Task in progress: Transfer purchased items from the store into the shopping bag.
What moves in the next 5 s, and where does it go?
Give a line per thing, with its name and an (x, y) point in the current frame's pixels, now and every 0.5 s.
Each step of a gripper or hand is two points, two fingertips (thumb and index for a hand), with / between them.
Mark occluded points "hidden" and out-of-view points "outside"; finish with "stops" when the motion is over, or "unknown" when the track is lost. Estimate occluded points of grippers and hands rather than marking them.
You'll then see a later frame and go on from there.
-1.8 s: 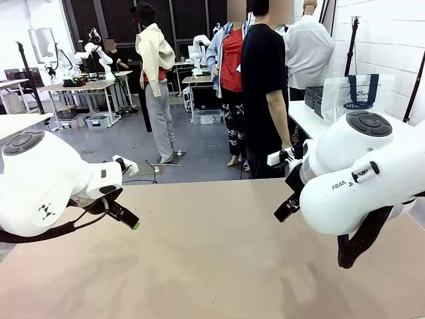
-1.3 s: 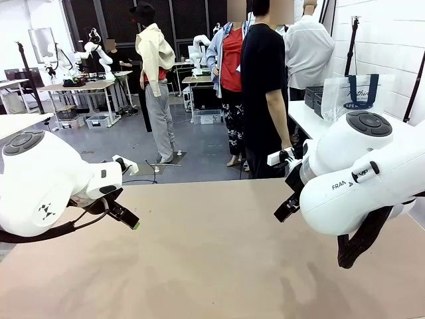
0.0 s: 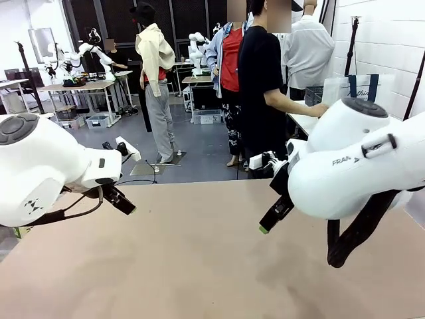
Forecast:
translucent shopping bag with navy handles: (356, 100) (356, 100) (349, 95) (337, 86) (320, 92) (280, 110) (240, 152) (223, 177) (217, 192) (217, 194) (217, 196)
hand on the left: (328, 106)/(331, 110) (325, 100)/(329, 105) (317, 94)/(320, 99) (305, 88)/(308, 92) (284, 95)/(287, 99) (257, 106)/(260, 112) (230, 126)/(230, 133) (213, 149)/(211, 157) (207, 163)/(206, 171) stops
hand on the right: outside outside outside (307, 108)/(314, 113) outside outside (261, 154)/(259, 165) (251, 183)/(251, 196) (253, 187)/(253, 200) (269, 175)/(271, 186) (285, 163)/(288, 172)
robot's left gripper: (132, 210)/(114, 191) (132, 208)/(113, 188) (131, 201)/(113, 181) (129, 190)/(111, 167) (129, 189)/(111, 166) (130, 190)/(112, 167) (151, 222)/(137, 201) (134, 205)/(120, 186) (137, 206)/(123, 187) (134, 198)/(119, 181) (144, 166)/(121, 157)
robot's right gripper: (282, 213)/(262, 230) (285, 204)/(265, 222) (285, 205)/(265, 222) (285, 205)/(265, 222) (285, 205)/(265, 222) (285, 205)/(265, 222) (285, 205)/(265, 223) (285, 205)/(265, 222) (285, 205)/(265, 222) (281, 196)/(260, 212) (270, 156)/(244, 166)

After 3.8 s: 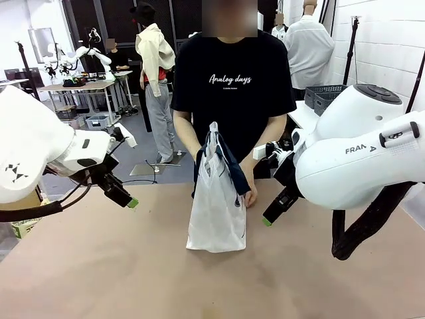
hand on the left: (207, 163)/(206, 171) (207, 163)/(205, 171) (206, 163)/(204, 171) (205, 164)/(203, 173) (203, 170)/(200, 178) outside outside outside (288, 171)/(284, 180) (300, 169)/(295, 176) (300, 169)/(293, 175)
hand on the right: (247, 192)/(246, 206) (263, 180)/(264, 192) (278, 168)/(281, 178) (290, 160)/(294, 169) (288, 172)/(291, 179) outside outside outside (311, 104)/(307, 112) (319, 97)/(317, 106) (323, 96)/(320, 104)
robot's left gripper: (134, 205)/(121, 186) (136, 204)/(122, 186) (136, 181)/(117, 169) (160, 145)/(134, 140) (165, 141)/(139, 137) (178, 147)/(148, 147) (198, 145)/(165, 152) (200, 145)/(168, 152) (208, 150)/(176, 157) (208, 154)/(177, 161) (206, 154)/(174, 161)
robot's right gripper: (285, 205)/(265, 222) (284, 203)/(264, 220) (275, 175)/(252, 188) (258, 131)/(229, 136) (253, 123)/(224, 128) (251, 124)/(221, 125) (242, 130)/(212, 127) (242, 130)/(212, 127) (243, 139)/(214, 136) (241, 143)/(213, 139) (238, 142)/(209, 138)

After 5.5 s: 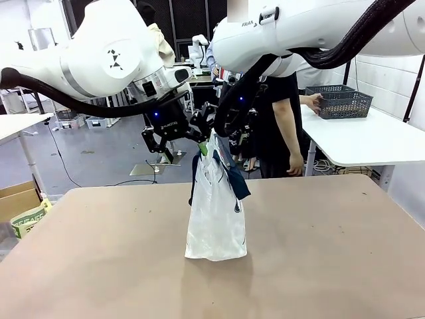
translucent shopping bag with navy handles: (216, 197) (216, 197) (215, 197) (214, 196) (211, 194) (208, 191) (206, 190) (206, 192) stops
dark gray plastic basket: (343, 105) (341, 101) (339, 97) (339, 101) (345, 106) (349, 118) (331, 138) (319, 162) (322, 186) (328, 198) (329, 200)
brown spiral notebook: hidden hidden hidden hidden hidden (345, 123) (324, 141) (311, 162) (315, 186) (320, 199) (321, 201)
yellow-handled screwdriver: hidden hidden hidden hidden hidden hidden hidden hidden (299, 213) (304, 223) (305, 226)
hand on the left: (303, 168)/(296, 175) (305, 167)/(299, 174) (315, 105)/(319, 119) (315, 90)/(325, 109) (316, 91)/(326, 113) (320, 96)/(317, 120) (291, 122)/(291, 139) (280, 142)/(278, 158) (282, 154)/(279, 173) (283, 162)/(281, 184) (294, 158)/(291, 175)
hand on the right: (322, 96)/(321, 104) (316, 90)/(315, 100) (311, 86)/(312, 95) (310, 88)/(311, 97) outside outside (306, 112)/(308, 123) (302, 126)/(307, 137) (302, 143)/(309, 156) (305, 155)/(313, 167) (310, 162)/(324, 173)
robot's left gripper: (205, 155)/(174, 162) (208, 154)/(177, 162) (205, 159)/(177, 165) (197, 164)/(183, 167) (177, 166)/(177, 166) (161, 173)/(161, 173) (154, 169)/(153, 169) (152, 174)/(151, 174) stops
robot's right gripper: (237, 145)/(208, 142) (241, 150)/(212, 147) (239, 152)/(213, 149) (230, 157)/(219, 156) (241, 159)/(240, 159) (256, 153)/(255, 153) (259, 157)/(258, 157) (260, 158)/(260, 158) (265, 162)/(264, 162) stops

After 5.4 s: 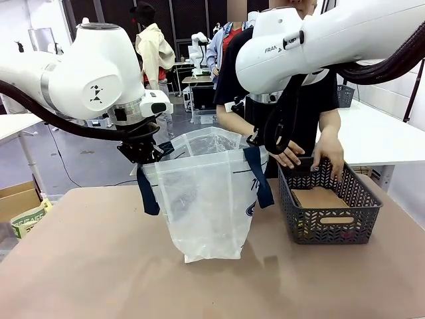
brown spiral notebook: (321, 201) (319, 201) (300, 162) (281, 130) (273, 128) (271, 128) (268, 128) (255, 120) (223, 109) (203, 112) (211, 134)
yellow utility knife: hidden hidden hidden (333, 207) (339, 201) hidden (334, 194) (322, 155) hidden hidden hidden
small black tool: hidden hidden hidden (312, 207) (312, 207) (312, 207) (319, 201) (314, 154) hidden hidden hidden
hand on the left: (303, 152)/(299, 163) (300, 152)/(303, 159) (287, 135)/(290, 143) (272, 121)/(275, 130) (263, 121)/(266, 130) (258, 122)/(261, 132) (255, 123)/(256, 133) (238, 116)/(237, 124) (206, 105)/(199, 111) (185, 111)/(175, 117) (189, 136)/(179, 150)
hand on the right: (315, 167)/(333, 178) (317, 197)/(343, 203) (303, 157)/(313, 164) (303, 146)/(305, 154) (329, 195)/(344, 202) (314, 204)/(336, 207) (312, 198)/(331, 205) (313, 148)/(318, 162) (283, 121)/(283, 134) (254, 123)/(257, 132) (250, 124)/(253, 132)

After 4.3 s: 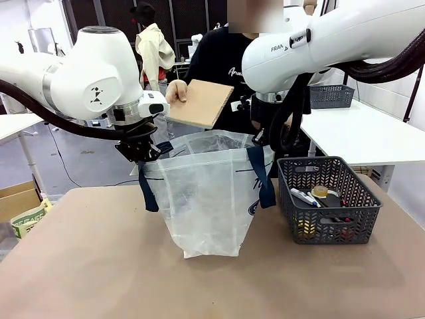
brown spiral notebook: (200, 104) (208, 125) (212, 153) (212, 190) (211, 219) stops
yellow utility knife: hidden hidden hidden hidden hidden (200, 138) (216, 214) (220, 233) stops
small black tool: hidden hidden hidden hidden (227, 105) (208, 148) (210, 225) (212, 243) stops
yellow-handled screwdriver: (305, 226) (305, 226) (305, 226) (305, 226) (305, 226) (305, 226) (305, 226) (305, 226) (305, 226) (305, 226) (311, 219)
black and red pens: (337, 213) (337, 213) (337, 213) (337, 213) (337, 213) (337, 213) (337, 213) (337, 213) (337, 213) (337, 213) (340, 190)
hand on the left: (184, 100)/(174, 104) (188, 126)/(177, 137) (190, 136)/(180, 150) (189, 123)/(181, 133) (189, 112)/(182, 120) (188, 114)/(185, 122) (205, 129)/(199, 138) (248, 152)/(245, 163) (304, 185)/(303, 198) (322, 205)/(313, 216) (321, 210)/(314, 221)
hand on the right: (256, 123)/(259, 132) (252, 124)/(255, 132) (246, 118)/(248, 126) (240, 103)/(239, 112) (230, 97)/(225, 106) (207, 129)/(197, 133) (211, 91)/(195, 100) (260, 126)/(258, 136) (312, 193)/(327, 198) (326, 206)/(341, 211) (327, 184)/(341, 188)

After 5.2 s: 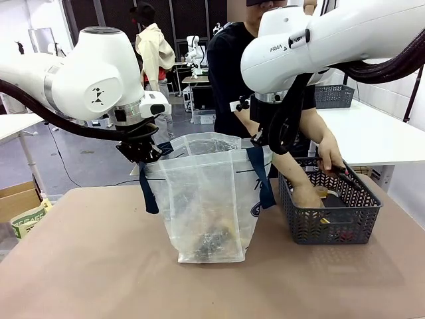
yellow-handled screwdriver: (315, 214) (299, 167) (244, 120) (201, 92) (198, 103) (200, 197) (200, 224) stops
black and red pens: (341, 175) (321, 138) hidden (209, 130) (210, 203) (213, 226) stops
white marker with blue cap: (301, 197) (301, 197) (301, 197) (301, 197) (301, 197) (301, 197) (301, 197) (301, 197) (308, 199) (306, 188) (300, 174)
hand on the left: (322, 210)/(315, 220) (305, 165)/(306, 177) (248, 111)/(248, 121) (205, 79)/(200, 85) (206, 90)/(197, 96) (213, 129)/(200, 135) (248, 124)/(244, 131) (299, 174)/(296, 182) (316, 195)/(310, 205) (318, 188)/(312, 197) (318, 176)/(313, 185)
hand on the right: (327, 169)/(339, 174) (314, 132)/(320, 142) outside (206, 130)/(200, 134) (213, 129)/(204, 145) (234, 106)/(229, 115) (301, 156)/(309, 165) (314, 186)/(326, 193) (316, 193)/(327, 198) (319, 200)/(330, 206) (322, 208)/(334, 216)
robot's right gripper: (267, 162)/(267, 163) (267, 162)/(267, 163) (265, 161)/(265, 161) (262, 159)/(261, 159) stops

